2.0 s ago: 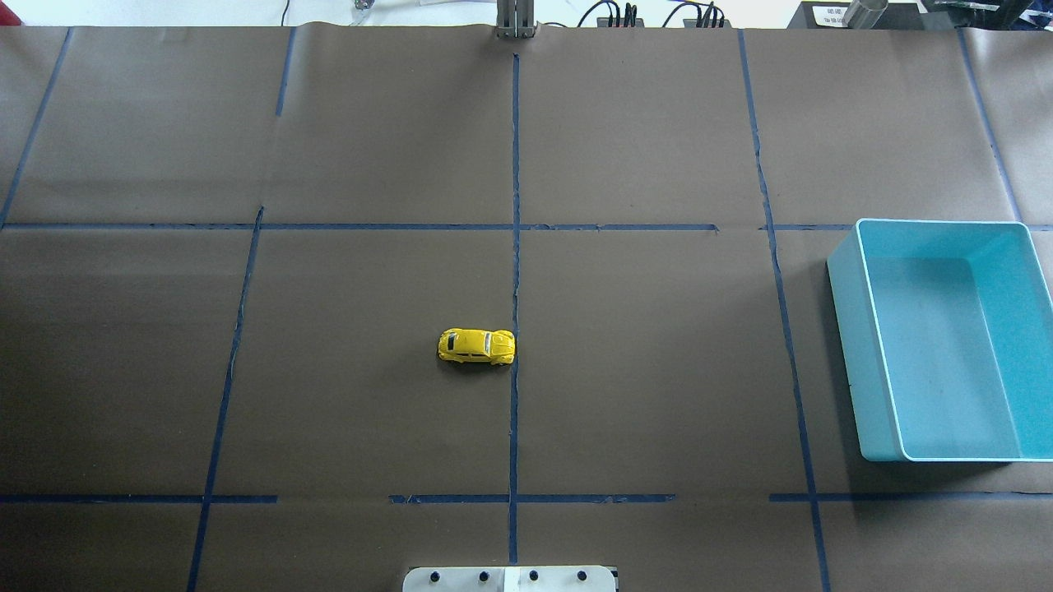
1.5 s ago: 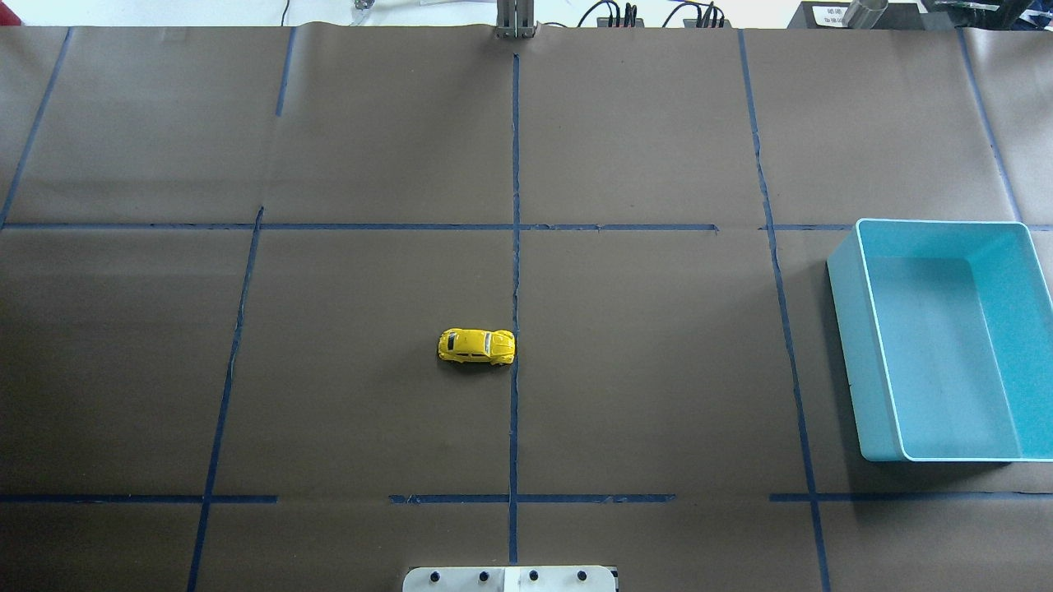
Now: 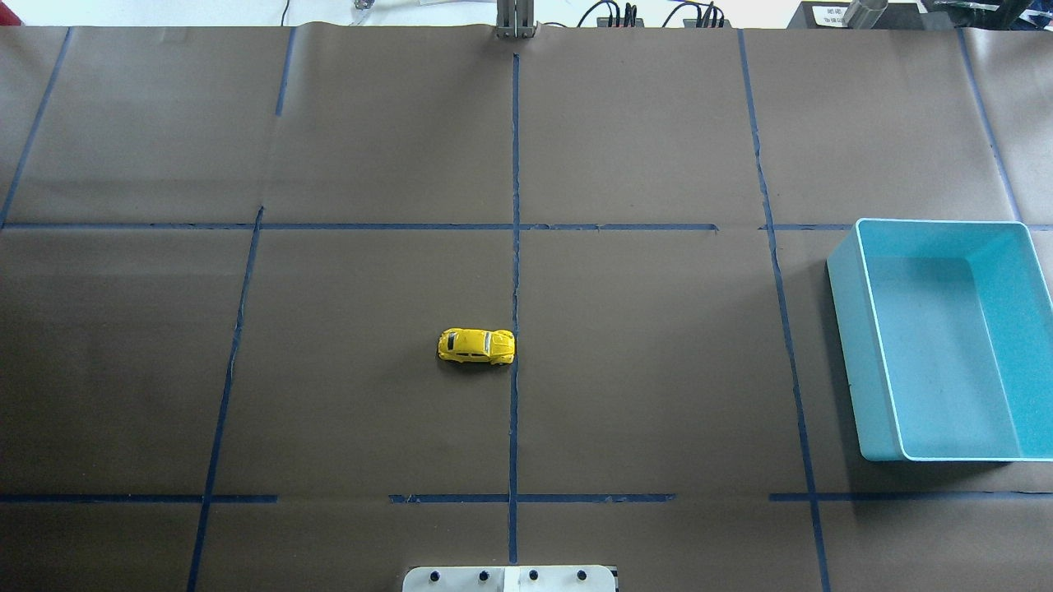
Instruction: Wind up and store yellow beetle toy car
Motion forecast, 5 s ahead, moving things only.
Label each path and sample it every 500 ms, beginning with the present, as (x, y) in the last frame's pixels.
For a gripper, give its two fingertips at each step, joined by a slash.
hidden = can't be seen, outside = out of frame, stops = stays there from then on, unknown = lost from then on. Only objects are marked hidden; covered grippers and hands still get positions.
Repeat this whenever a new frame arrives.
yellow beetle toy car: (476, 345) (476, 345) (476, 345) (476, 345) (476, 345) (476, 345) (476, 345) (476, 345) (476, 345) (485, 344) (511, 332)
robot's left gripper: outside/(17, 238) (134, 215)/(164, 254) (318, 269)/(333, 317) (450, 286)/(465, 341) (508, 307)/(527, 365) (501, 302)/(504, 366) (496, 308)/(496, 370) (496, 318)/(496, 378) (497, 321)/(495, 377) (503, 332)/(502, 364) (532, 319)/(531, 352)

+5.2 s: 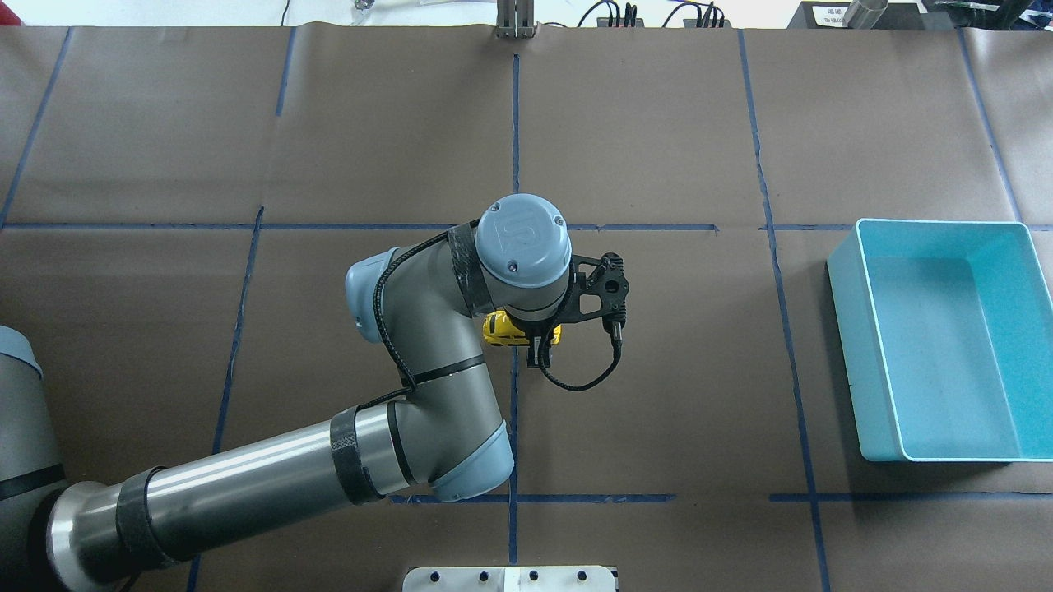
yellow beetle toy car: (522, 327) (518, 307) (518, 309) (522, 314) (523, 315) (524, 318) (525, 319) (522, 320) (517, 323) (508, 323) (491, 325)
robot's left gripper: (540, 310)/(541, 344) (535, 289)/(537, 321) (538, 296)/(540, 328) (541, 297)/(542, 329) (542, 301)/(543, 333) (543, 304)/(544, 336) (543, 303)/(543, 335) (539, 306)/(540, 337) (536, 310)/(537, 341) (532, 308)/(532, 339) (515, 310)/(515, 342)

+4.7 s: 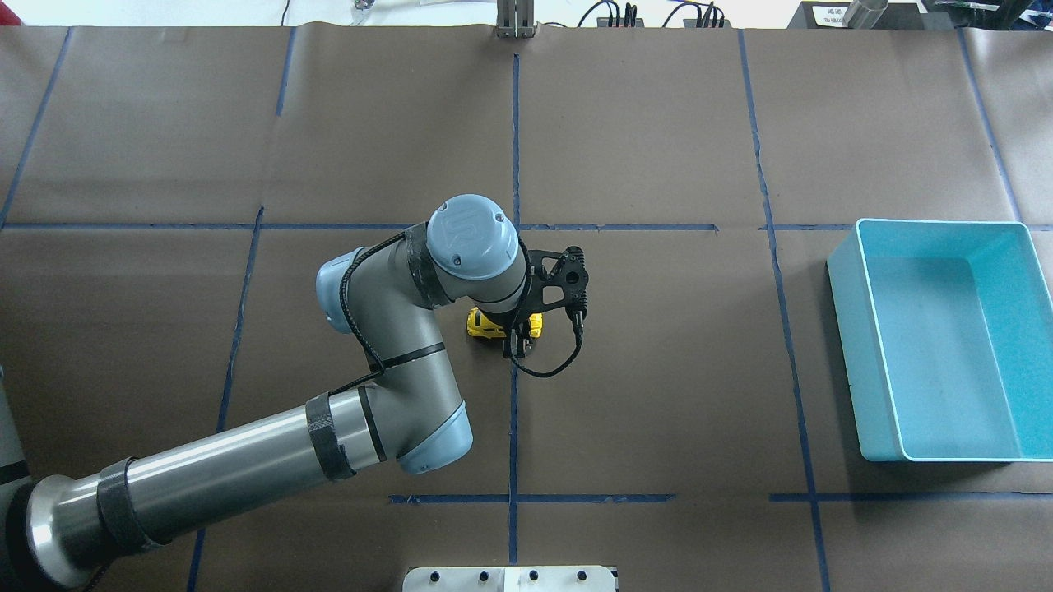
yellow beetle toy car: (503, 322) (484, 327) (461, 325) (443, 326) (433, 327) (484, 330) (679, 342) (791, 349) stops
robot's left gripper: (526, 308)/(526, 340) (506, 312)/(506, 343) (483, 311)/(483, 342) (462, 311)/(462, 342) (454, 313)/(454, 345) (453, 302)/(451, 356) (452, 301)/(450, 358) (450, 302)/(447, 359) (442, 297)/(441, 354) (410, 268)/(412, 325) (355, 215)/(364, 272)

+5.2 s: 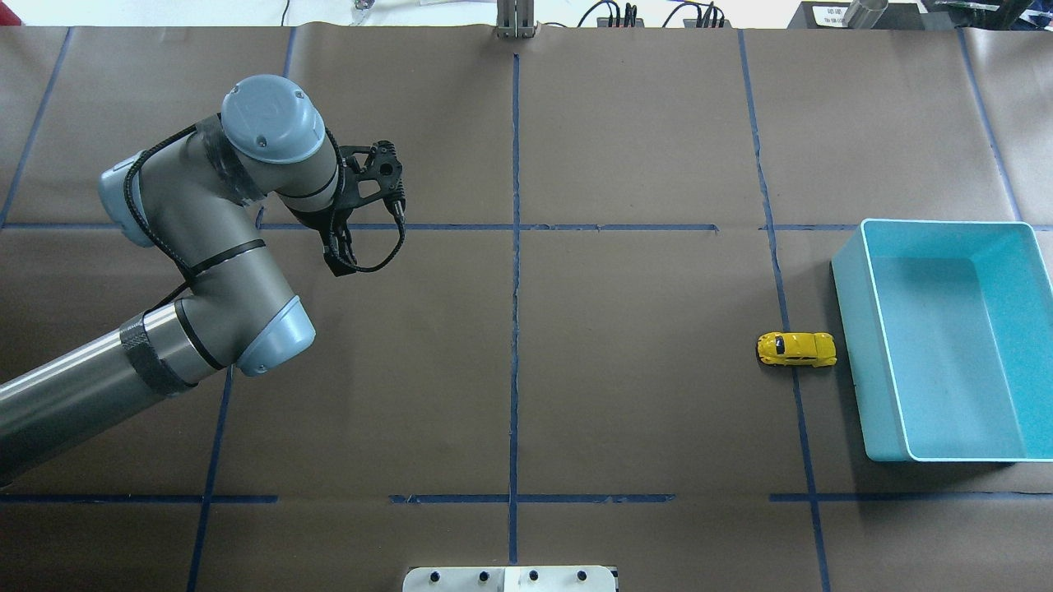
yellow beetle toy car: (796, 349) (796, 349) (796, 349) (796, 349) (796, 349) (796, 349) (796, 347) (796, 344) (795, 341) (877, 314) (951, 325)
robot's left gripper: (339, 206)/(349, 262) (273, 199)/(287, 254) (130, 186)/(154, 237) outside/(3, 273) outside outside outside outside outside stops
robot's right gripper: outside outside (947, 292)/(984, 246) (862, 334)/(881, 275) (832, 369)/(837, 307) (812, 372)/(816, 314) (806, 369)/(810, 315) (801, 359)/(803, 327) (802, 353)/(804, 324) (880, 333)/(881, 300) (996, 346)/(990, 312)

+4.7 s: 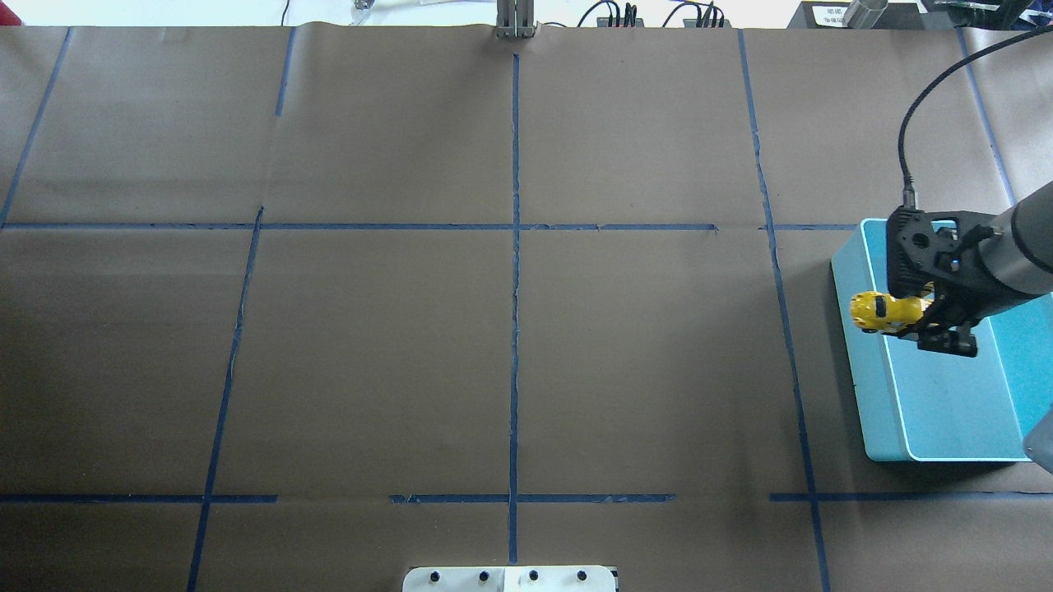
yellow beetle toy car: (892, 312) (988, 334) (964, 335) (941, 335) (928, 334) stops
robot's right gripper: (934, 336)/(931, 302) (1004, 349)/(998, 316) (967, 346)/(964, 317) (944, 345)/(942, 317) (937, 344)/(934, 316) (937, 350)/(933, 306) (963, 344)/(960, 284) (1038, 317)/(1049, 256) outside outside outside

